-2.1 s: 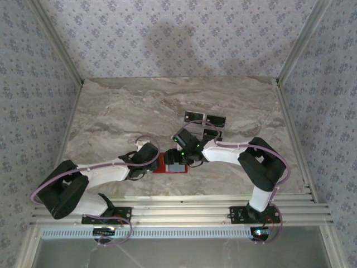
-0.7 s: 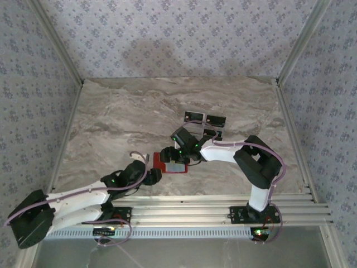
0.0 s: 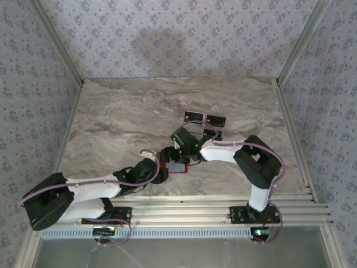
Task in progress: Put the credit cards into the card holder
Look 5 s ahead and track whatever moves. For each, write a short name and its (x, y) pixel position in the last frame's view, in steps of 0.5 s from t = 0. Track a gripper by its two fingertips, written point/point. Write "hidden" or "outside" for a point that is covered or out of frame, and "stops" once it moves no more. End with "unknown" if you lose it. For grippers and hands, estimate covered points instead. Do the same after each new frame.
robot's left gripper: (155, 169)/(166, 170) (155, 166)/(167, 168) (155, 167)/(167, 169) (159, 164)/(171, 167) (158, 164)/(170, 166) (158, 165)/(170, 166) (158, 165)/(169, 167) (158, 165)/(169, 167) (149, 161)/(162, 162) (138, 162)/(154, 162) (134, 160)/(153, 158)
robot's right gripper: (162, 159)/(173, 160) (161, 159)/(173, 160) (161, 159)/(173, 160) (161, 159)/(173, 160) (161, 159)/(173, 160) (168, 154)/(180, 157) (169, 155)/(181, 157) (167, 158)/(180, 160) (160, 156)/(172, 158) (150, 157)/(163, 158) (151, 154)/(164, 155)

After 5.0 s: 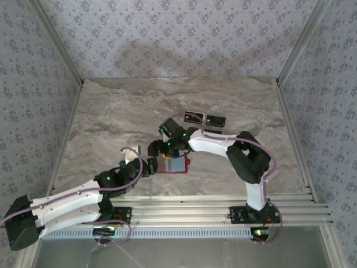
black credit card: (194, 117) (194, 117) (194, 117) (194, 117) (195, 117) (201, 116) (205, 115) (207, 114) hidden (193, 129) (193, 129)
robot's left gripper: (134, 160)/(153, 158) (138, 143)/(158, 139) (166, 116)/(183, 113) (178, 112)/(194, 108) (188, 112)/(203, 107) (195, 108)/(209, 103) (203, 103)/(217, 98) (185, 105)/(199, 100) (145, 117)/(160, 109) (134, 134)/(149, 127) (133, 136)/(149, 129)
robot's right gripper: (151, 154)/(164, 156) (187, 118)/(199, 123) (229, 102)/(239, 111) (225, 104)/(233, 114) (221, 106)/(229, 116) (222, 112)/(230, 122) (224, 114)/(232, 125) (215, 116)/(227, 122) (188, 125)/(197, 122) (191, 131)/(196, 127) (193, 131)/(197, 129)

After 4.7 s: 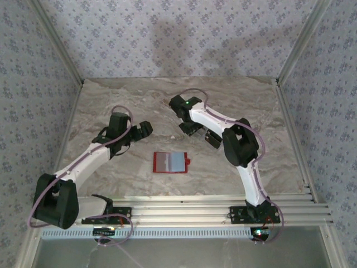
black credit card: (193, 129) (193, 129) (191, 128) (188, 131) (184, 142) (180, 152) (176, 157) (173, 158) (171, 159) stops
robot's left gripper: (133, 135)/(149, 128) (133, 136)/(149, 129) (134, 136)/(149, 128) (133, 137)/(149, 130) (138, 148)/(157, 147) (139, 155)/(159, 159) (137, 157)/(157, 161) (136, 158)/(155, 162) (136, 159)/(155, 162) (136, 160)/(155, 162) (133, 161)/(152, 163)
robot's right gripper: (192, 132)/(197, 128) (194, 131)/(196, 129) (195, 130)/(195, 130) (189, 123)/(189, 123) (182, 134)/(182, 134) (183, 157)/(183, 157) (177, 155)/(177, 155) (175, 157)/(176, 157) (174, 159)/(174, 159) stops

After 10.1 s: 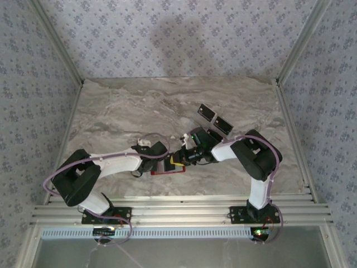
black credit card: (169, 162) (169, 162) (170, 162) (170, 162) (169, 162) (169, 162) (168, 162) (168, 162) (165, 162) (163, 162) (161, 162)
robot's right gripper: (171, 162)/(173, 163) (170, 161)/(174, 162) (174, 162)/(174, 162) (174, 162)/(174, 162) (172, 162)/(172, 162) (169, 161)/(172, 162) (172, 158)/(178, 160) (172, 161)/(172, 161) (173, 163)/(173, 163) (169, 162)/(169, 162) (164, 163)/(164, 163)

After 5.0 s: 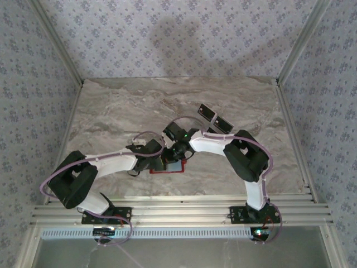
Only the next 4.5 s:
robot's right gripper: (164, 163)/(164, 163) (172, 162)/(173, 162) (168, 162)/(169, 162) (168, 162)/(168, 162) (168, 163)/(168, 163) (164, 162)/(164, 162) (165, 160)/(165, 160) (167, 164)/(168, 164) (165, 164)/(166, 164) (163, 164)/(163, 164)

